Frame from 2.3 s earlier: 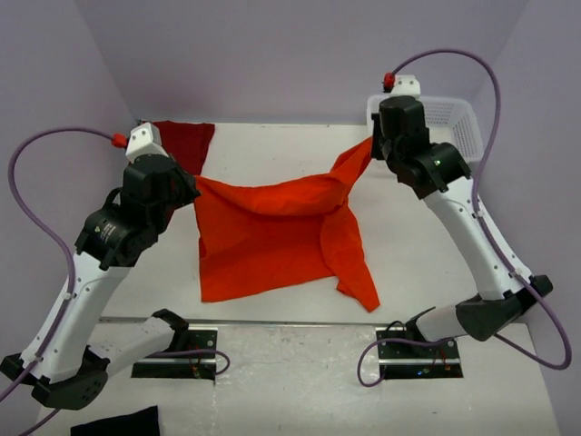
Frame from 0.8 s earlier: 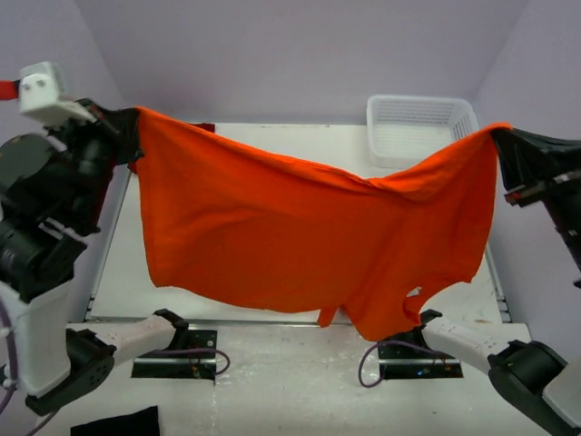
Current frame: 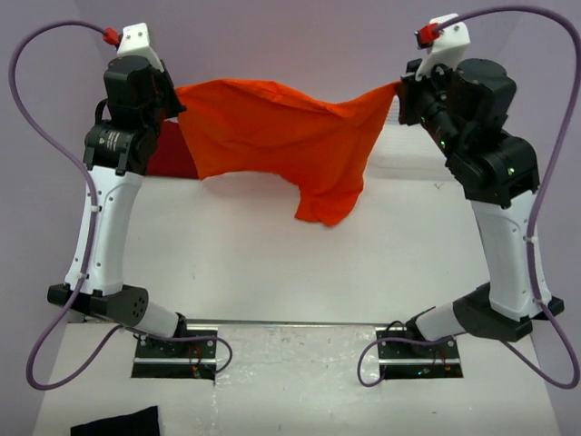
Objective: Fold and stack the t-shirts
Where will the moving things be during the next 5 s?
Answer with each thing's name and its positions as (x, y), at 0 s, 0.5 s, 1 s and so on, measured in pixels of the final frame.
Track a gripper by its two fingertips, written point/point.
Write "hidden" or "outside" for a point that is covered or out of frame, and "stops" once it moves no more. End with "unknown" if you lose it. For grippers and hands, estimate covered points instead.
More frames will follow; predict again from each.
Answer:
orange t-shirt: (287, 139) (310, 157) (303, 230) (280, 178) (277, 135) (300, 187) (277, 242) (269, 229) (278, 209) (288, 191) (288, 191)
robot's left gripper: (173, 90)/(173, 90) (112, 95)/(112, 95) (159, 84)/(159, 84) (180, 91)/(180, 91) (159, 84)/(159, 84) (122, 98)/(122, 98) (172, 120)/(172, 120) (193, 165)/(193, 165) (173, 104)/(173, 104) (96, 98)/(96, 98) (169, 73)/(169, 73)
robot's right gripper: (399, 84)/(399, 84) (502, 109)/(502, 109) (455, 94)/(455, 94) (359, 74)/(359, 74) (393, 80)/(393, 80) (460, 102)/(460, 102) (365, 110)/(365, 110) (331, 135)/(331, 135) (363, 89)/(363, 89) (472, 77)/(472, 77) (372, 13)/(372, 13)

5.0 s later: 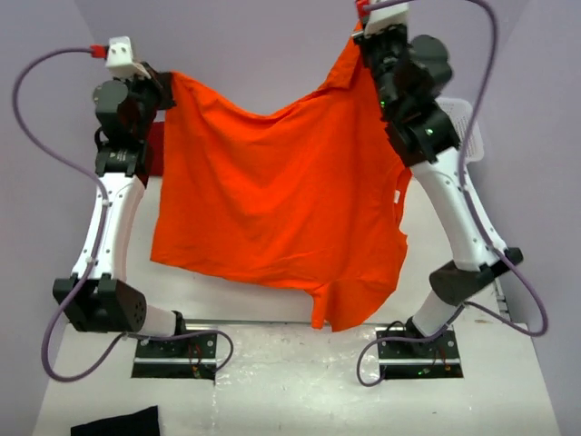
orange t-shirt: (288, 191) (277, 209) (276, 203) (275, 197) (275, 209) (276, 213) (271, 141) (267, 132) (265, 179) (263, 226) (263, 229)
robot's left gripper: (169, 73)/(169, 73) (199, 145)/(199, 145) (180, 112)/(180, 112) (107, 100)/(107, 100) (126, 112)/(126, 112) (192, 176)/(192, 176) (166, 99)/(166, 99) (92, 119)/(92, 119) (172, 115)/(172, 115) (209, 182)/(209, 182) (203, 161)/(203, 161)
robot's right gripper: (372, 13)/(372, 13) (322, 112)/(322, 112) (337, 100)/(337, 100) (427, 64)/(427, 64) (377, 75)/(377, 75) (337, 112)/(337, 112) (356, 74)/(356, 74) (482, 84)/(482, 84) (358, 76)/(358, 76) (330, 155)/(330, 155) (331, 130)/(331, 130)

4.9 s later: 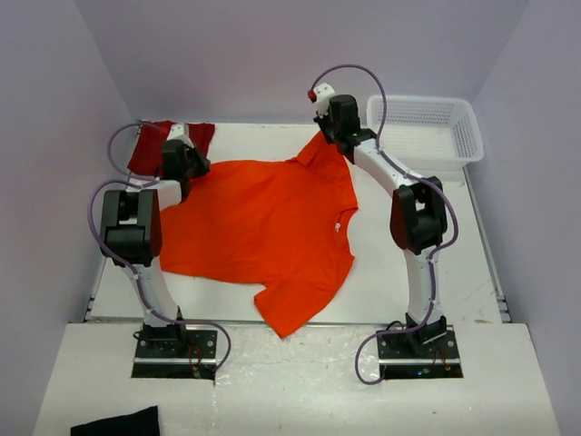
orange t-shirt: (263, 229) (260, 227) (258, 223) (257, 221) (256, 226) (254, 227) (254, 229) (254, 233) (254, 236) stops
robot's left gripper: (208, 162)/(208, 162) (171, 157)/(171, 157) (163, 147)/(163, 147) (159, 144)/(159, 144) (162, 153)/(162, 153) (159, 147)/(159, 147) (160, 154)/(160, 154) (164, 169)/(164, 169) (163, 166)/(163, 166) (163, 177)/(163, 177) (160, 183)/(160, 183)
robot's right gripper: (329, 128)/(329, 128) (333, 125)/(333, 125) (334, 125)/(334, 125) (335, 123)/(335, 123) (326, 158)/(326, 158) (321, 158)/(321, 158) (320, 166)/(320, 166) (321, 173)/(321, 173) (324, 183)/(324, 183) (325, 200)/(325, 200) (327, 210)/(327, 210)

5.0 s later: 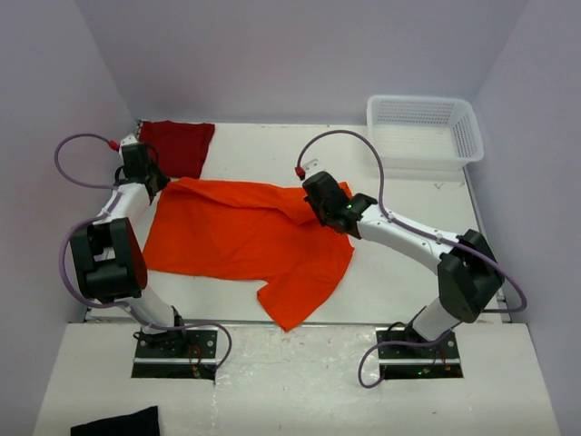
orange t-shirt: (254, 241) (254, 241) (254, 241) (254, 241) (254, 241) (254, 241) (254, 241) (254, 241) (254, 242) (255, 246) (257, 256)
robot's left gripper: (160, 183)/(160, 183) (149, 193)/(161, 185) (177, 159)/(177, 159) (199, 176)/(199, 176) (205, 189)/(205, 189) (198, 183)/(198, 183) (195, 197)/(195, 197) (199, 201)/(199, 201) (199, 204)/(199, 204) (199, 206)/(199, 206) (196, 213)/(196, 213)
robot's right gripper: (327, 210)/(327, 210) (323, 228)/(331, 223) (312, 196)/(334, 190) (343, 188)/(343, 188) (332, 206)/(332, 206) (326, 201)/(334, 201) (299, 294)/(316, 285) (283, 331)/(298, 318) (284, 330)/(293, 323) (290, 330)/(290, 330) (317, 341)/(317, 341)

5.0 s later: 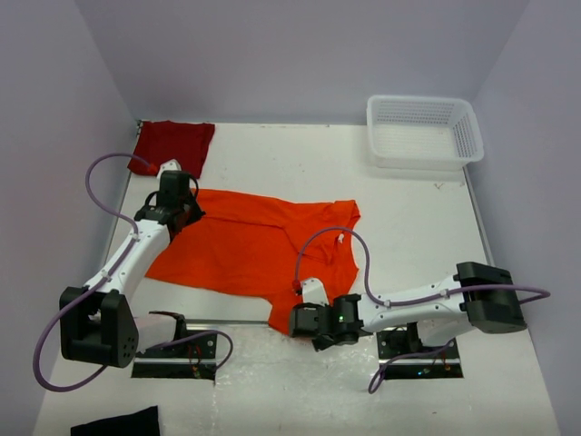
robot's left gripper: (196, 213)/(196, 213) (200, 215)/(200, 215) (210, 214)/(210, 214) (219, 214)/(219, 214) (223, 211)/(223, 211) (218, 209)/(218, 209) (220, 211)/(220, 211) (236, 213)/(236, 213) (282, 222)/(284, 222) (293, 232)/(294, 232) (315, 237)/(315, 237)
robot's right gripper: (317, 341)/(317, 341) (300, 354)/(318, 344) (311, 263)/(320, 260) (328, 254)/(338, 252) (333, 257)/(340, 255) (334, 252)/(334, 252) (328, 216)/(328, 216) (321, 195)/(321, 195) (315, 190)/(315, 190) (305, 188)/(320, 186) (337, 164)/(360, 164)

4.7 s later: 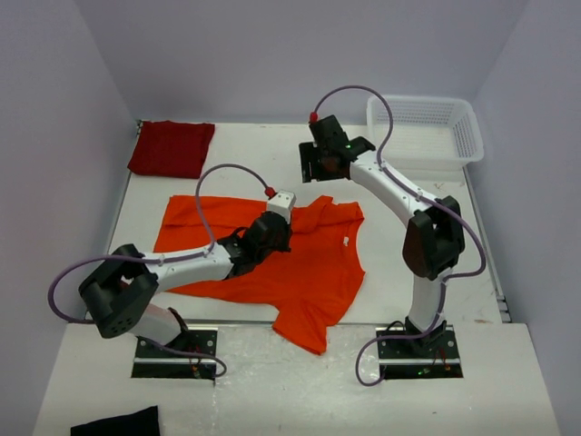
robot's left gripper: (290, 231)/(291, 232) (319, 240)/(319, 240) (316, 229)/(318, 229) (307, 228)/(309, 229) (308, 230)/(310, 231) (312, 229)/(316, 231) (314, 225)/(318, 228) (315, 224)/(316, 225) (311, 223)/(312, 224) stops
robot's right gripper: (306, 179)/(326, 176) (366, 163)/(390, 165) (367, 187)/(391, 188) (368, 188)/(392, 189) (371, 190)/(396, 191) stops

